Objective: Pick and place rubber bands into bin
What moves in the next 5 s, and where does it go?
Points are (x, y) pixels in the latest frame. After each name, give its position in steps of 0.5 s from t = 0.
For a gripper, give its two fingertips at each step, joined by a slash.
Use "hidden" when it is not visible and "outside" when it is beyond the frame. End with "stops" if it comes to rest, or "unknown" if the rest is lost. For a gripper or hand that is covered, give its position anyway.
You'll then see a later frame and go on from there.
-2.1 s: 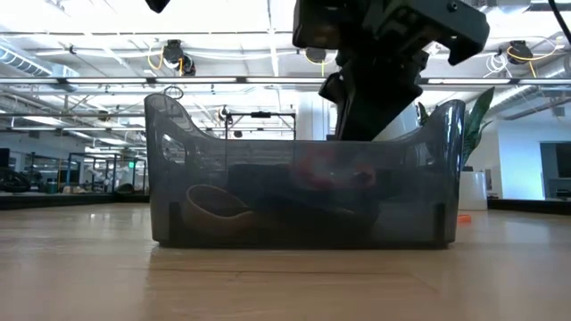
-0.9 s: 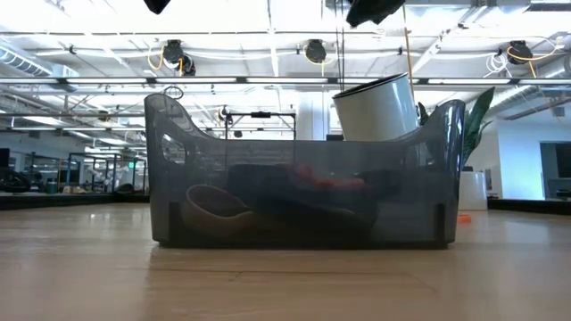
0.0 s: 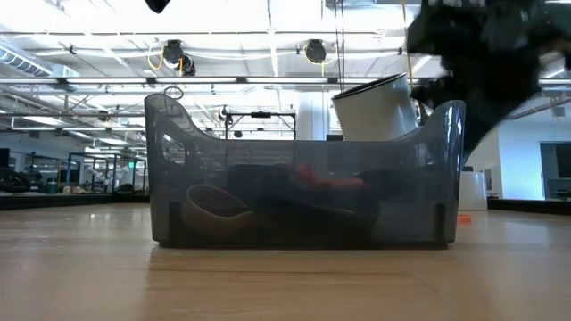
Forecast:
orange rubber band: (453, 218) (453, 218) (453, 218) (453, 218) (453, 218) hidden hidden hidden hidden hidden (343, 158)
robot's right gripper: (455, 151)/(441, 154) (448, 196)/(437, 194) (441, 195)/(431, 192) (440, 209)/(431, 205) (441, 209)/(430, 205) (461, 225)/(449, 221) (458, 229)/(447, 225) (452, 221)/(451, 220) (393, 51)/(392, 51) outside (337, 105)/(337, 105)

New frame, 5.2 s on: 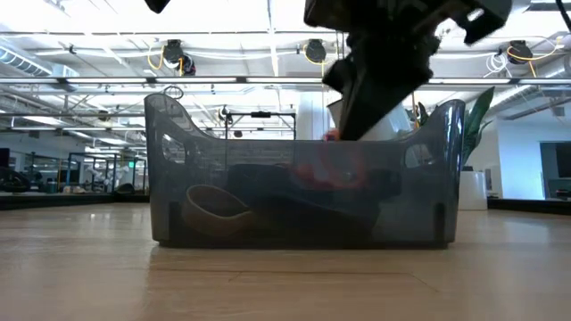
orange rubber band: (343, 158) (344, 160) (354, 147) (358, 174) (360, 191) stops
robot's right gripper: (344, 142)/(344, 142) (344, 143)/(340, 145) (357, 120)/(346, 127) (416, 15)/(399, 31) outside outside outside outside outside outside outside

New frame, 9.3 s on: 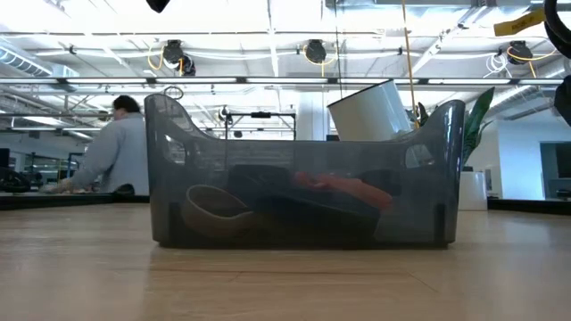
green rubber band: hidden hidden (566, 116) hidden hidden (317, 98) (314, 135) (311, 171) (317, 183) stops
robot's right gripper: outside outside outside outside outside (303, 86)/(303, 86) (307, 147)/(307, 147) (305, 144)/(304, 145) (308, 69)/(305, 80) outside/(452, 13) outside

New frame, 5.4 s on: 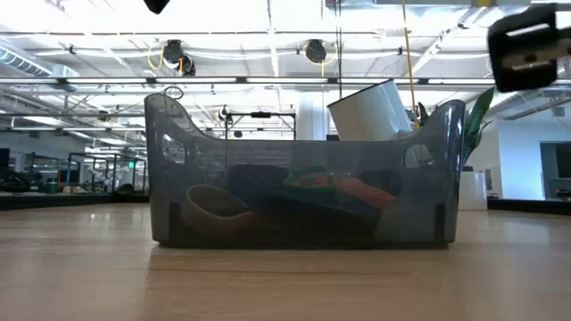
black rubber band: hidden hidden hidden hidden hidden hidden (327, 166) (327, 171) (327, 180) stops
robot's right gripper: outside outside outside outside outside outside (313, 101)/(313, 101) (325, 156)/(321, 156) (328, 132)/(315, 137) outside outside

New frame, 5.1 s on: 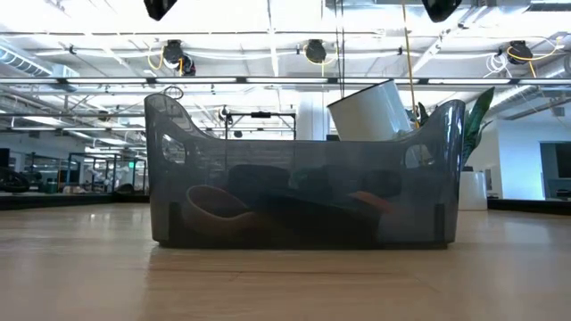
robot's left gripper: outside (188, 69)/(190, 67) (172, 146)/(176, 145) (166, 160)/(169, 160) (155, 160)/(172, 160) (156, 172)/(175, 174) (152, 199)/(171, 202) (154, 211)/(173, 214) (163, 213)/(164, 213) (166, 195)/(166, 195) (216, 97)/(216, 97)

